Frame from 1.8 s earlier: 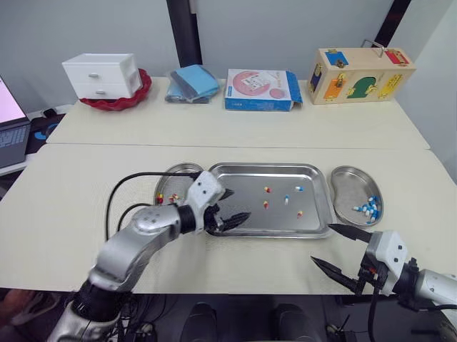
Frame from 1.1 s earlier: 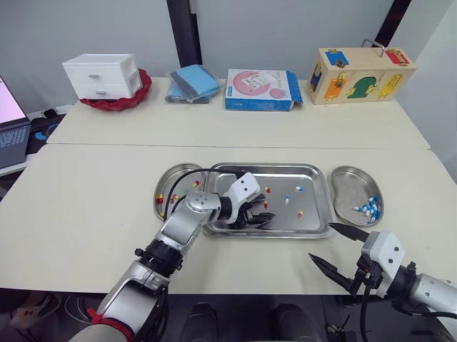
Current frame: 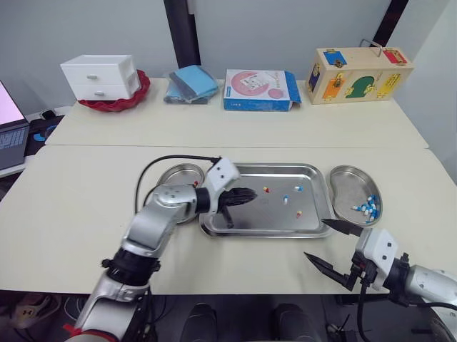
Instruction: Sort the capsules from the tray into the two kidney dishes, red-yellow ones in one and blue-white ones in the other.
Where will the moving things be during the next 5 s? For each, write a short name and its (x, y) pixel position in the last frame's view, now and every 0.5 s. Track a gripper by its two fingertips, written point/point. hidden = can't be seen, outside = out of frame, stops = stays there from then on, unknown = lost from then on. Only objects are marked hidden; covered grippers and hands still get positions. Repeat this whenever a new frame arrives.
left gripper: (256, 192)/(257, 196) (199, 192)/(200, 195) (171, 187)/(186, 197) (159, 193)/(181, 211) (109, 240)/(135, 256) (103, 249)/(129, 265) (108, 251)/(134, 268) (139, 239)/(163, 258) (207, 195)/(228, 214) (261, 186)/(275, 188) (262, 186)/(278, 189)
right gripper: (321, 220)/(303, 252) (292, 221)/(282, 259) (279, 221)/(270, 259) (289, 218)/(277, 253) (367, 221)/(353, 251) (388, 227)/(373, 257) (368, 230)/(353, 261) (333, 220)/(314, 249) (328, 227)/(307, 254) (320, 224)/(298, 249) (318, 223)/(295, 246)

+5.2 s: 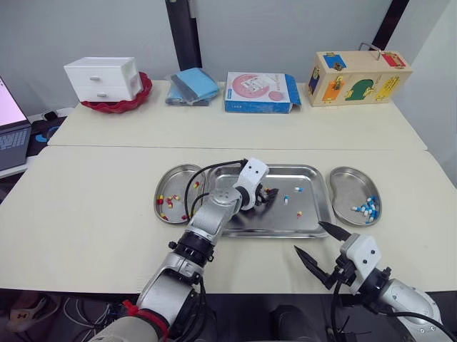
red-yellow capsule: (268, 191) hidden (229, 207) (218, 228) (219, 228) (219, 227) (218, 228) (217, 228) (216, 229) (209, 226) (191, 221)
left gripper: (263, 186)/(278, 189) (266, 183)/(270, 185) (243, 173)/(246, 176) (201, 179)/(203, 182) (208, 193)/(209, 204) (218, 202)/(214, 226) (224, 208)/(215, 230) (227, 212)/(215, 233) (224, 219)/(215, 232) (211, 225)/(209, 228) (192, 218)/(190, 222)
right gripper: (318, 222)/(293, 245) (317, 219)/(293, 243) (313, 217)/(291, 243) (284, 212)/(271, 249) (282, 215)/(270, 251) (287, 217)/(275, 254) (296, 220)/(284, 256) (309, 220)/(296, 256) (319, 217)/(306, 253) (316, 217)/(303, 253) (306, 221)/(296, 259)

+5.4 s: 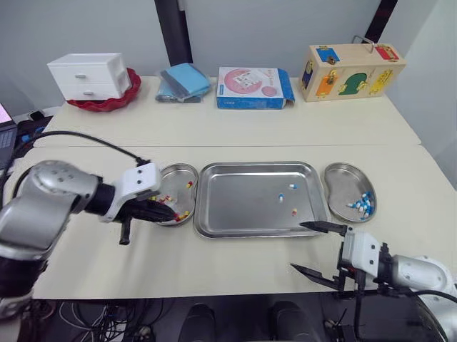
red-yellow capsule: (176, 217) (171, 207) (165, 198) stops
left gripper: (176, 213)/(175, 217) (169, 197)/(176, 210) (161, 181)/(178, 202) (136, 192)/(162, 208) (111, 225)/(142, 235) (132, 233)/(159, 248) (184, 220)/(203, 249) (199, 216)/(216, 249) (204, 216)/(221, 249) stops
right gripper: (299, 224)/(290, 264) (289, 218)/(280, 258) (280, 213)/(269, 252) (317, 210)/(301, 243) (373, 223)/(352, 247) (382, 235)/(360, 260) (359, 245)/(338, 274) (320, 217)/(301, 238) (293, 194)/(275, 207) (289, 195)/(274, 203) (284, 196)/(278, 200)

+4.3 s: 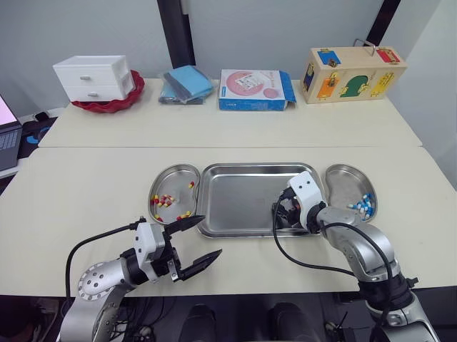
blue-white capsule: (281, 198) (280, 198) (307, 191) (349, 186) (346, 190) (345, 190) (348, 192) (350, 192) stops
left gripper: (206, 217)/(222, 249) (207, 216)/(223, 249) (213, 219)/(226, 256) (222, 221)/(231, 263) (222, 216)/(233, 257) (139, 244)/(164, 264) (96, 264)/(126, 278) (111, 255)/(141, 271) (216, 198)/(236, 224) (261, 200)/(277, 224) (298, 203)/(309, 222)
right gripper: (291, 194)/(273, 204) (286, 196)/(277, 201) (310, 191)/(307, 194) (353, 186)/(350, 189) (366, 187)/(346, 196) (368, 217)/(346, 242) (370, 237)/(354, 266) (347, 213)/(334, 247) (342, 219)/(330, 252) (346, 228)/(333, 260) (350, 235)/(335, 266)

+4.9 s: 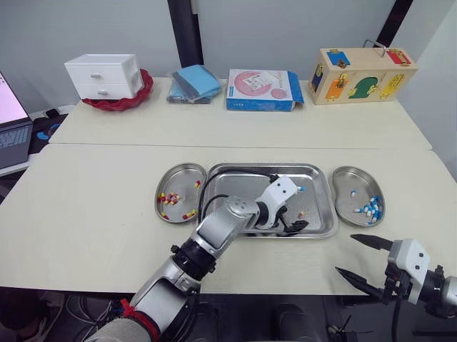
red-yellow capsule: (301, 214) hidden hidden hidden hidden hidden (164, 213) (163, 213) stops
left gripper: (297, 201)/(309, 223) (303, 209)/(309, 220) (285, 209)/(287, 213) (230, 198)/(232, 201) (176, 187)/(177, 190) (163, 184)/(177, 195) (151, 181)/(177, 199) (119, 215)/(148, 231) (106, 241)/(134, 256) (145, 235)/(168, 258) (194, 215)/(213, 247)
right gripper: (350, 235)/(335, 266) (350, 235)/(334, 266) (339, 233)/(324, 266) (311, 227)/(300, 264) (283, 222)/(276, 261) (277, 218)/(269, 257) (270, 214)/(261, 253) (335, 217)/(319, 248) (384, 221)/(363, 245) (400, 236)/(378, 260) (383, 244)/(364, 272)

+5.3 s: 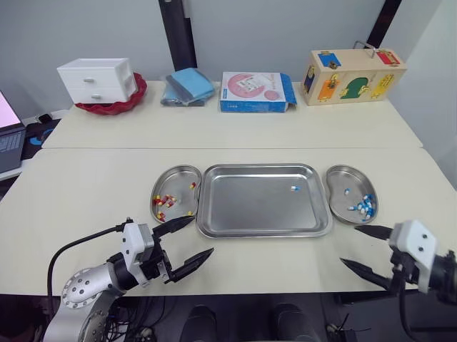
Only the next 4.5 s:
blue-white capsule: (296, 188) (294, 188) (297, 187) (297, 188) (304, 193) (348, 202) (377, 203) (374, 195) (354, 200) (349, 201)
left gripper: (196, 216)/(214, 248) (206, 218)/(225, 249) (208, 218)/(228, 249) (209, 218)/(228, 250) (211, 216)/(229, 248) (215, 211)/(230, 247) (219, 209)/(232, 246) (221, 208)/(234, 244) (221, 207)/(235, 244) (184, 206)/(202, 235)
right gripper: (354, 227)/(339, 258) (308, 181)/(303, 197) (297, 176)/(293, 190) (297, 182)/(294, 191) (304, 190)/(302, 194) (350, 200)/(347, 205) (378, 201)/(376, 205) (376, 194)/(374, 198) (383, 184)/(365, 201) (388, 187)/(366, 213)

